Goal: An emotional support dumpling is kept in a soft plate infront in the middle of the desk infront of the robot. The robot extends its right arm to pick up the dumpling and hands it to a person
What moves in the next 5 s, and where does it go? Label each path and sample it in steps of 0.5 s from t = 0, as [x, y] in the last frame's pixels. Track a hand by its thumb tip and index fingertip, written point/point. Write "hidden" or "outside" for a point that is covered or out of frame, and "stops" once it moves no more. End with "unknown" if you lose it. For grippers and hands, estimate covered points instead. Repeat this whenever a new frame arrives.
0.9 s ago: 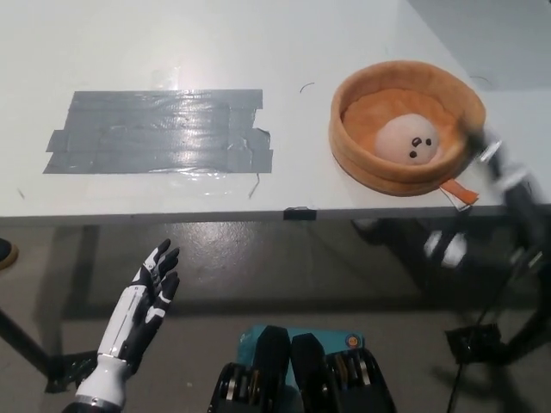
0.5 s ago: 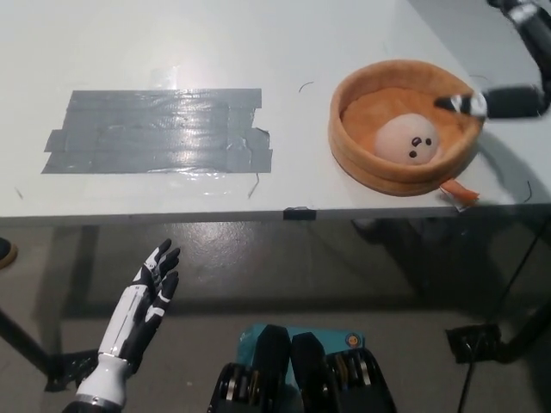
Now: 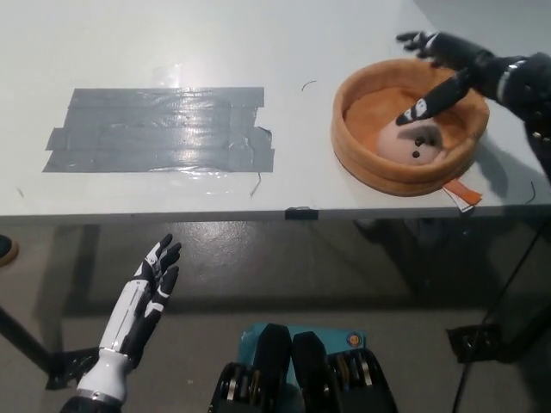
beige plush dumpling: [410, 140] [410, 140] [410, 140] [410, 140] [410, 140] [410, 140] [413, 140] [418, 118] hidden hidden [361, 0]
left robot hand: [176, 267]/[170, 235] [175, 262]/[170, 231] [175, 262]/[170, 229] [175, 259]/[170, 227] [175, 258]/[170, 226] [175, 255]/[170, 224] [175, 253]/[170, 222] [175, 251]/[170, 220] [178, 233]/[173, 201] [179, 222]/[174, 189] [179, 225]/[174, 192]
right robot hand: [397, 122]/[397, 37] [375, 163]/[375, 101] [380, 163]/[381, 104] [389, 153]/[390, 94] [394, 153]/[396, 93] [401, 163]/[400, 108] [410, 165]/[417, 112] [415, 145]/[427, 90] [420, 55]/[433, 32] [432, 0]/[448, 0] [374, 20]/[395, 0]

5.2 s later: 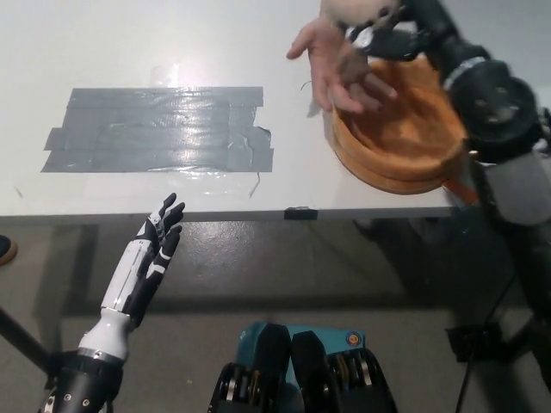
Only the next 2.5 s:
beige plush dumpling: [361, 0] [332, 34] hidden hidden hidden hidden
left robot hand: [179, 226]/[174, 194] [179, 227]/[175, 194] [180, 232]/[176, 194] [180, 234]/[176, 196] [181, 233]/[176, 198] [186, 253]/[180, 216]
right robot hand: [343, 30]/[366, 0] [320, 67]/[337, 6] [313, 69]/[329, 4] [326, 101]/[352, 13] [354, 162]/[392, 35] [365, 261]/[403, 157]
human hand: [289, 57]/[328, 109] [291, 29]/[316, 88] outside outside outside outside

